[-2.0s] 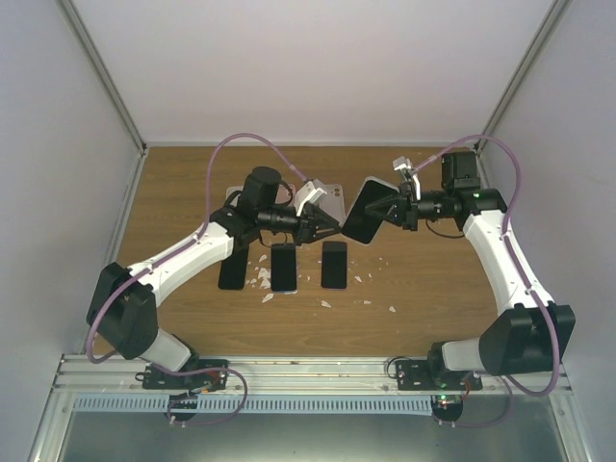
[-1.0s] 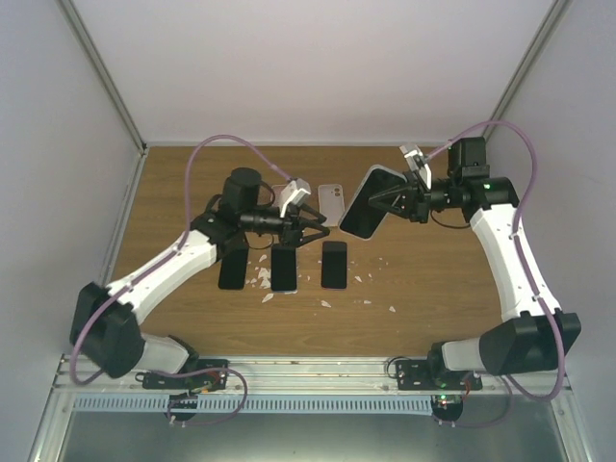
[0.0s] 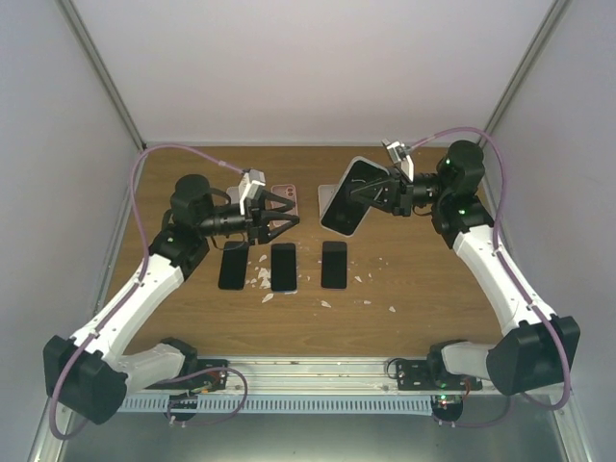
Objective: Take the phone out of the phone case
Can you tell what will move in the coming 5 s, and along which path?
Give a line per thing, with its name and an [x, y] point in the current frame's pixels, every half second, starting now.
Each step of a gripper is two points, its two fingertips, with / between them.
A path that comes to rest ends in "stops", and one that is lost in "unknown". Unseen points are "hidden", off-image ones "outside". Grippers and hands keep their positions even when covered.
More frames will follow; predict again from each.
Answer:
black smartphone: [354, 196] [353, 195] [351, 194] [350, 193] [349, 193] [349, 194] [350, 195] [352, 193] [354, 184] stops
clear phone case with white ring: [354, 196] [353, 195] [351, 194] [350, 193] [349, 193] [349, 194] [350, 195] [352, 193] [354, 184] stops
robot's left gripper: [294, 205]/[298, 220] [310, 213]/[314, 227] [314, 210]/[317, 220] [310, 205]/[313, 213] [308, 209]/[312, 220] [314, 211]/[316, 222] [309, 203]/[311, 208] [307, 204]/[310, 211] [313, 202]/[316, 209] [316, 201]/[319, 206] [316, 199]/[319, 203]
robot's right gripper: [351, 194]/[351, 192] [349, 193]/[348, 191] [348, 192]/[347, 191] [348, 191]/[347, 189] [346, 194]/[345, 192] [346, 190]/[346, 189] [348, 187]/[348, 185] [349, 187]/[349, 185] [351, 181]/[352, 179] stops

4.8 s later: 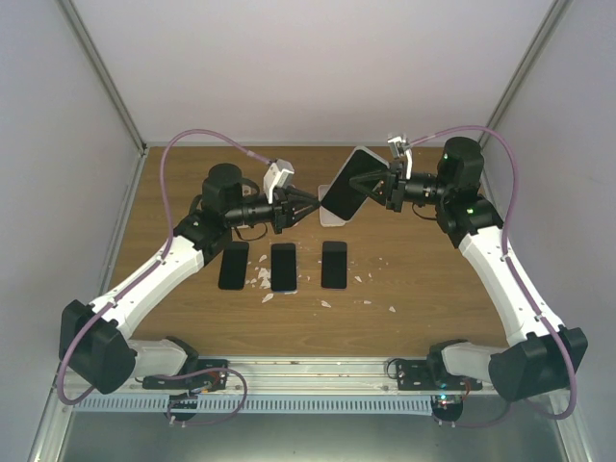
black smartphone: [354, 184] [354, 184] [354, 184] [354, 190] [353, 199] [353, 199] [356, 195] [354, 192] [351, 192] [347, 195] [341, 199]
clear phone case with white ring: [354, 184] [354, 184] [354, 184] [354, 190] [353, 199] [353, 199] [356, 195] [354, 192] [351, 192] [347, 195] [341, 199]
robot's left gripper: [316, 199]/[319, 204] [315, 198]/[320, 205] [316, 198]/[320, 204] [313, 197]/[314, 198] [305, 200]/[309, 203] [312, 210]/[313, 229] [318, 207]/[320, 221] [318, 209]/[319, 219] [314, 209]/[315, 216] [310, 209]/[311, 215] [305, 215]/[306, 220]
robot's right gripper: [351, 181]/[351, 179] [351, 180]/[351, 179] [350, 181]/[351, 179] [348, 182]/[349, 180] [347, 202]/[346, 199] [352, 194]/[351, 193] [352, 193]/[351, 192] [351, 190]/[351, 188] [346, 191]/[346, 189] [342, 192]/[342, 190] [337, 198]/[337, 196]

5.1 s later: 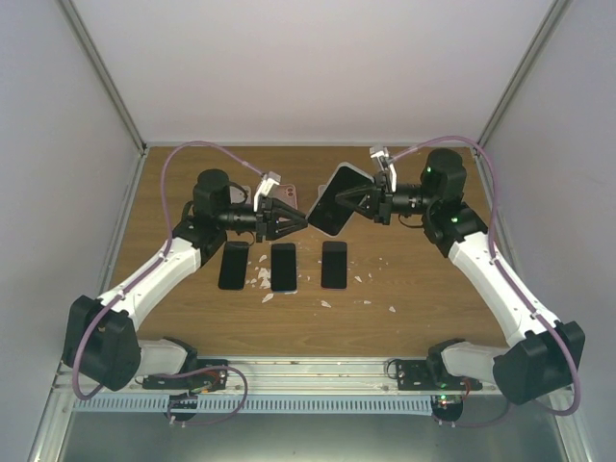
black smartphone: [341, 199] [348, 213] [354, 226] [355, 223] [356, 220] [357, 216] [357, 213] [355, 208] [353, 203] [348, 210] [344, 216]
clear phone case with white ring: [341, 199] [348, 213] [354, 226] [355, 223] [356, 220] [357, 216] [357, 213] [355, 208] [353, 203] [348, 210] [344, 216]
robot's left gripper: [304, 216]/[305, 221] [289, 202]/[292, 204] [297, 200]/[298, 221] [315, 218]/[311, 245] [322, 222]/[318, 252] [324, 221]/[322, 248] [321, 219]/[320, 239] [317, 212]/[319, 230] [317, 208]/[320, 223] [328, 213]/[330, 227] [331, 227]/[332, 236]
robot's right gripper: [336, 199]/[336, 197] [349, 238]/[347, 235] [352, 224]/[350, 222] [354, 218]/[352, 216] [353, 217]/[351, 215] [354, 216]/[352, 214] [352, 212]/[351, 209] [350, 207]/[349, 204] [347, 203]/[346, 200] [340, 210]/[338, 208] [336, 219]/[335, 216]

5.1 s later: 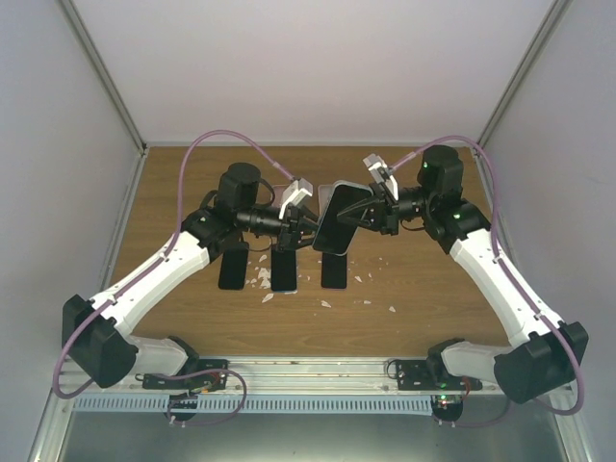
black smartphone: [343, 218] [338, 210] [308, 191] [298, 190] [295, 191] [294, 193] [291, 190] [288, 185] [292, 188] [295, 191] [295, 193]
clear phone case with white ring: [343, 218] [338, 210] [308, 191] [298, 190] [295, 192] [294, 194] [291, 191] [288, 186] [292, 189] [295, 192] [295, 194]
robot's left gripper: [331, 229]/[332, 236] [324, 224]/[325, 225] [301, 209]/[302, 208] [295, 209]/[296, 207] [295, 210]/[296, 208] [295, 212]/[296, 210] [293, 210]/[294, 209] [292, 202]/[293, 200] [295, 206]/[296, 204] [297, 211]/[298, 209] [297, 212]/[298, 210]
robot's right gripper: [336, 218]/[335, 216] [336, 208]/[334, 202] [349, 173]/[358, 156] [320, 198]/[333, 170] [297, 218]/[306, 189] [295, 219]/[302, 194] [295, 219]/[301, 196] [295, 209]/[298, 196] [297, 215]/[301, 199] stops

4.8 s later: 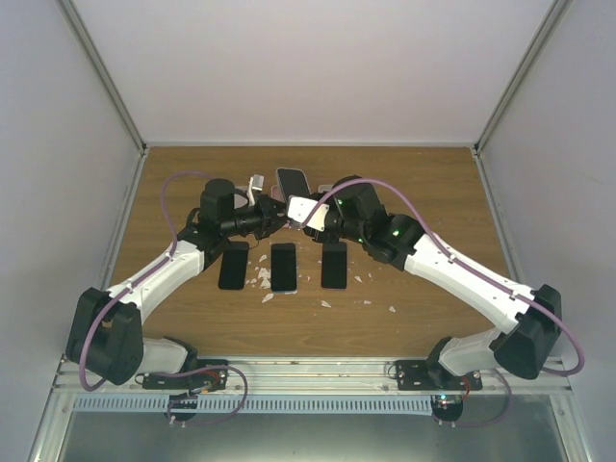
black smartphone: [295, 193] [295, 193] [294, 193] [293, 187] [291, 184] [290, 182] [303, 175] [324, 158] [346, 170] [373, 198] [386, 231]
clear phone case with white ring: [295, 193] [295, 194] [294, 194] [292, 189] [290, 187] [289, 186] [290, 191] [283, 193] stops
robot's left gripper: [297, 212]/[298, 210] [297, 212]/[298, 211] [297, 211]/[298, 209] [296, 204]/[297, 203] [295, 199]/[296, 197] [296, 199]/[297, 197] [300, 205]/[301, 203] [286, 212]/[287, 211] [285, 211]/[286, 210] stops
robot's right gripper: [300, 217]/[304, 200] [299, 218]/[303, 200] [298, 215]/[300, 199] [297, 206]/[299, 199] [296, 199]/[298, 191] [298, 194]/[298, 192] [307, 197]/[307, 195] [330, 174]/[331, 172] [365, 177]/[367, 175] [385, 200]/[386, 198] [392, 235]/[392, 233]

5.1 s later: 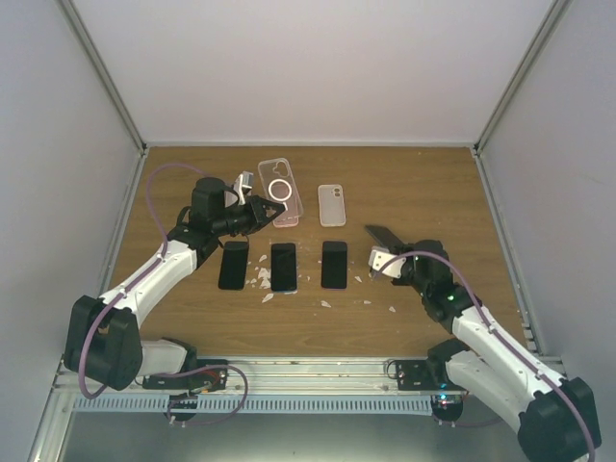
black smartphone: [388, 241] [388, 260] [388, 264] stops
robot's right gripper: [391, 248]/[392, 246] [389, 267]/[390, 265] [392, 285]/[392, 279] [390, 292]/[391, 278] [378, 270]/[385, 248] [403, 254]/[414, 233] [407, 278]/[415, 257] [404, 282]/[412, 260] [396, 254]/[406, 233] [367, 185]/[383, 166] [326, 186]/[341, 173]

